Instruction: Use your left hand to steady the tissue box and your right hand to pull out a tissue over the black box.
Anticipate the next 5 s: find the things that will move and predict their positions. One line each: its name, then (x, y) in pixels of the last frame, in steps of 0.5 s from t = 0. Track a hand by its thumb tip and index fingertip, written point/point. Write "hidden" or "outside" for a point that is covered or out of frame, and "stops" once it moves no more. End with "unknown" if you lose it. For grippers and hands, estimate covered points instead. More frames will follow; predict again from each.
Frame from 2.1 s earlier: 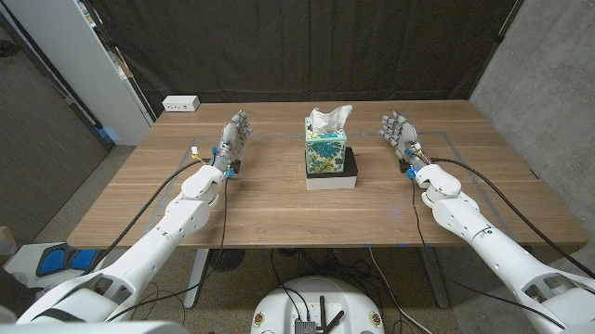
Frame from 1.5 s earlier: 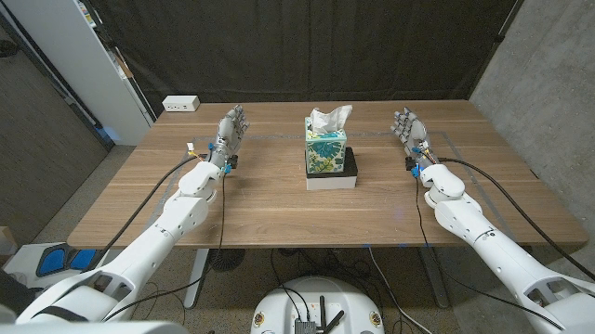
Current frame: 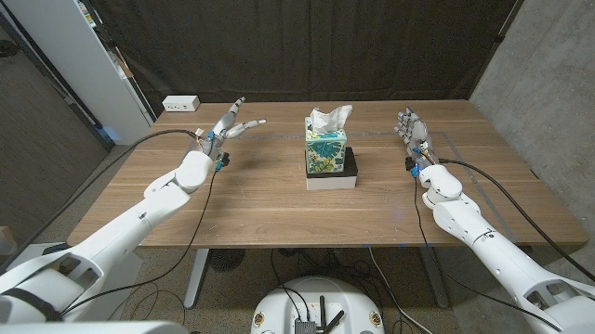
left robot hand: (266, 121)/(244, 98) (268, 122)/(246, 98) (270, 125)/(247, 100) (270, 130)/(248, 103) (271, 135)/(248, 106) (272, 139)/(250, 110) (272, 144)/(251, 114) (273, 149)/(252, 117) (274, 152)/(255, 119) (278, 153)/(261, 120) (283, 153)/(270, 120)

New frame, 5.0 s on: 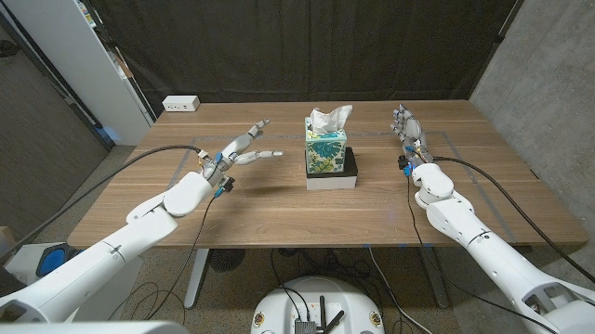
left robot hand: (283, 153)/(270, 120) (290, 153)/(279, 119) (296, 152)/(288, 119) (303, 152)/(295, 119) (309, 152)/(303, 119) (314, 152)/(308, 119) (317, 151)/(311, 121) (318, 151)/(311, 123) (318, 150)/(310, 123) (318, 149)/(310, 121) (317, 145)/(308, 117)

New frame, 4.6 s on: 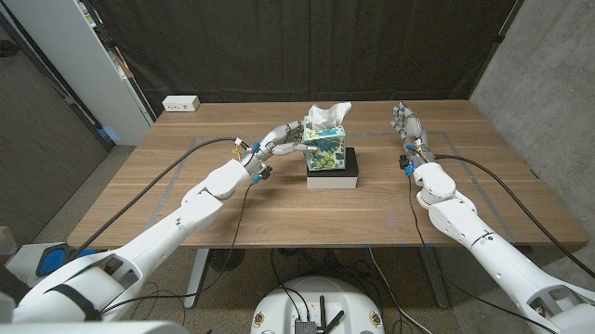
floral tissue box: (324, 143) (323, 139) (322, 135) (320, 131) stops
white tissue: (328, 116) (327, 111) (326, 107) (326, 102) (325, 99) stops
left robot hand: (318, 148)/(310, 121) (317, 144)/(308, 116) (315, 140)/(307, 112) (313, 135)/(306, 108) (312, 133)/(305, 106) stops
right robot hand: (405, 109)/(401, 101) (407, 109)/(403, 103) (408, 110)/(404, 104) (409, 111)/(405, 104) (409, 111)/(405, 105) (413, 115)/(409, 108) (417, 118)/(412, 111) (420, 122)/(415, 114) (423, 126)/(419, 119) stops

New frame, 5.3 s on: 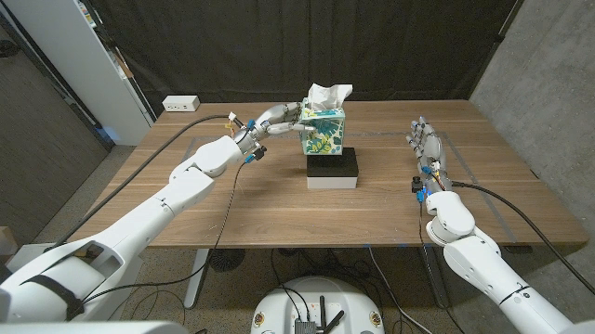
right robot hand: (427, 124)/(421, 117) (428, 119)/(422, 110) (430, 112)/(424, 105) (431, 107)/(425, 99) (431, 100)/(427, 93) (433, 93)/(429, 85) (435, 88)/(430, 81) (434, 84)/(430, 77) (430, 76)/(425, 70) (409, 74)/(409, 68) (388, 73)/(397, 69)

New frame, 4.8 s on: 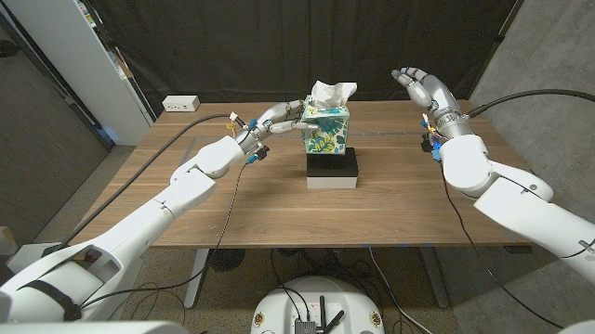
right robot hand: (392, 72)/(401, 70) (382, 74)/(391, 68) (375, 75)/(385, 67) (370, 73)/(380, 63) (361, 72)/(371, 60) (351, 72)/(360, 59) (343, 74)/(350, 60) (336, 78)/(342, 64) (330, 83)/(335, 69) (327, 88)/(331, 75) (327, 94)/(329, 83)

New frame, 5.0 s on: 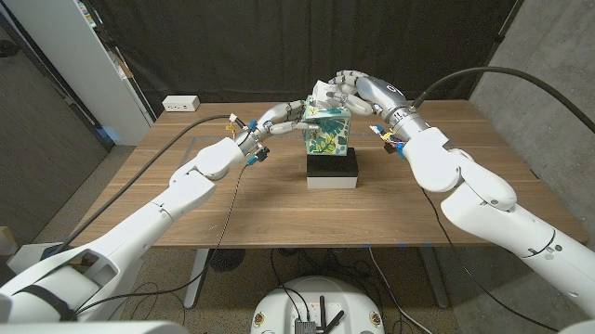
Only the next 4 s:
white tissue: (328, 95) (326, 96) (325, 95) (324, 95) (324, 94) (324, 90) (326, 87) (328, 83) (330, 77)
right robot hand: (327, 94)/(329, 83) (330, 98)/(332, 91) (329, 95)/(331, 89) (328, 91)/(329, 87) (327, 86)/(328, 84) (327, 76)/(329, 74) (330, 69)/(331, 67) (332, 60)/(334, 58) (337, 49)/(338, 46)

